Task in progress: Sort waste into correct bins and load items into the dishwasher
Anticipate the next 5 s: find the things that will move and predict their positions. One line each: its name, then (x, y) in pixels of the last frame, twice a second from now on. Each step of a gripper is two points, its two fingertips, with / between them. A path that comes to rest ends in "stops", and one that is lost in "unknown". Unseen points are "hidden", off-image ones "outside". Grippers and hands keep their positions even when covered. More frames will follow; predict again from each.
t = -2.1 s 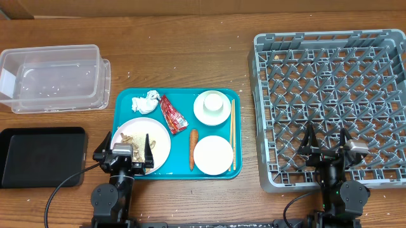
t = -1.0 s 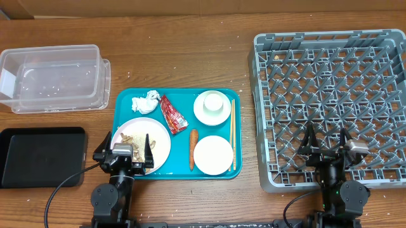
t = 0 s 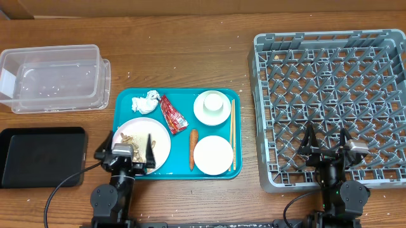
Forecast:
large pink plate: (141, 146) (141, 146) (141, 146) (141, 146) (141, 146) (141, 146) (141, 146) (141, 146) (141, 146) (140, 144) (137, 139)
robot's left gripper: (115, 131)/(149, 134) (134, 124)/(168, 140) (130, 114)/(165, 129) (151, 87)/(179, 106) (138, 94)/(172, 100) (140, 129)/(173, 124) (155, 135)/(181, 131) (159, 147)/(182, 144) (161, 150)/(181, 149) (165, 150)/(173, 150) (167, 147)/(167, 147)

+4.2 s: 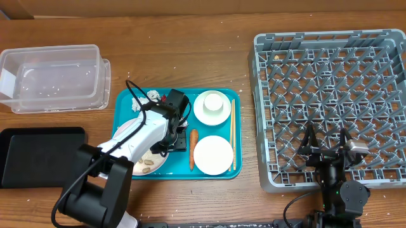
large pink plate: (141, 146) (139, 142) (136, 138) (128, 130) (97, 119) (54, 132) (34, 130) (29, 125) (28, 125) (25, 125) (23, 125)
rice and peanut scraps: (139, 149) (136, 145) (134, 141) (126, 134) (95, 123) (57, 141) (42, 149) (43, 154) (43, 157) (43, 160) (44, 161)
robot's left gripper: (163, 149)/(178, 148) (165, 151)/(170, 150) (165, 141)/(165, 141) (158, 131)/(158, 131) (125, 112)/(125, 112) (76, 110)/(77, 110) (42, 106)/(42, 106) (37, 102)/(37, 102) (25, 106)/(25, 106) (17, 107)/(17, 107) (9, 110)/(9, 110)

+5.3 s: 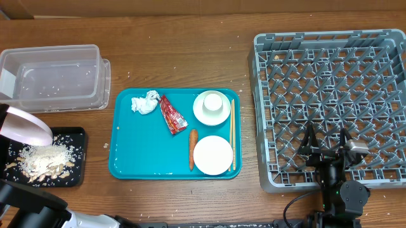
large pink plate: (23, 125) (27, 123) (30, 122) (34, 122) (61, 118) (109, 119) (140, 129) (139, 135) (139, 144) stops
robot's left gripper: (6, 106)/(6, 106) (9, 103)/(9, 103) (10, 104)/(10, 104) (16, 108)/(16, 108) (68, 90)/(68, 89) (138, 110)/(138, 110) (169, 126)/(169, 126) (167, 133)/(167, 133) (166, 141)/(168, 141) (166, 141)/(170, 140) (155, 102)/(171, 101)

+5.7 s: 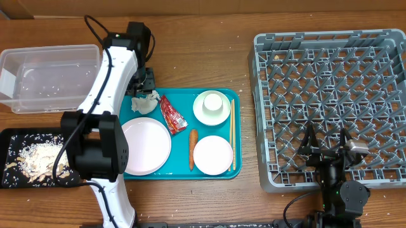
crumpled white napkin: (145, 103) (145, 104) (145, 105) (145, 106) (142, 74) (103, 75) (66, 88) (66, 94) stops
robot's left gripper: (131, 94)/(143, 93) (140, 101)/(154, 103) (143, 104)/(156, 107) (149, 108)/(150, 109) (146, 76)/(147, 76) (96, 45)/(96, 45) (36, 72)/(69, 57) (98, 73)/(127, 60) (144, 97)/(167, 91) (157, 109)/(173, 104) (165, 109)/(165, 109)

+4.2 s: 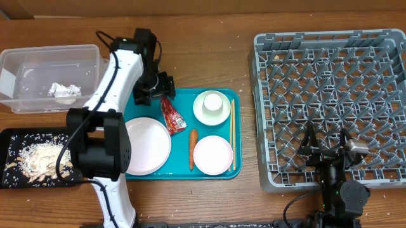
red snack wrapper: (172, 116) (172, 116) (173, 117) (119, 98) (66, 79) (78, 75) stops
robot's left gripper: (151, 104)/(173, 98) (159, 112)/(171, 108) (164, 112)/(164, 112) (115, 53)/(115, 52) (31, 64)/(50, 49) (69, 64)/(91, 42) (145, 69)/(175, 61) (155, 72)/(187, 71) (152, 80)/(185, 77) (121, 72)/(151, 59) (115, 71)/(145, 57)
robot's right gripper: (304, 125)/(335, 129) (304, 125)/(335, 129) (304, 125)/(335, 129) (304, 125)/(335, 129) (304, 125)/(335, 129) (304, 125)/(335, 129) (304, 125)/(335, 129) (304, 125)/(335, 129) (304, 125)/(335, 129) (304, 125)/(335, 129) (293, 130)/(308, 123)

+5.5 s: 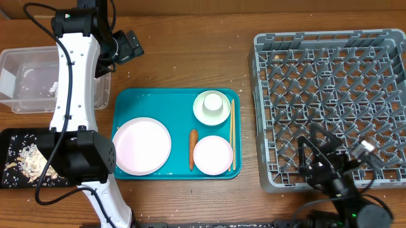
small white cup: (213, 104) (213, 104) (213, 104) hidden hidden hidden hidden hidden hidden hidden (344, 76)
robot's right gripper: (298, 134)/(309, 122) (297, 104)/(321, 99) (232, 87)/(261, 80) (209, 86)/(236, 83) (191, 106)/(220, 98) (197, 104)/(226, 98) (198, 103)/(223, 99) (199, 104)/(223, 101) (202, 106)/(222, 104) (213, 87)/(234, 86) (343, 64)/(363, 76)

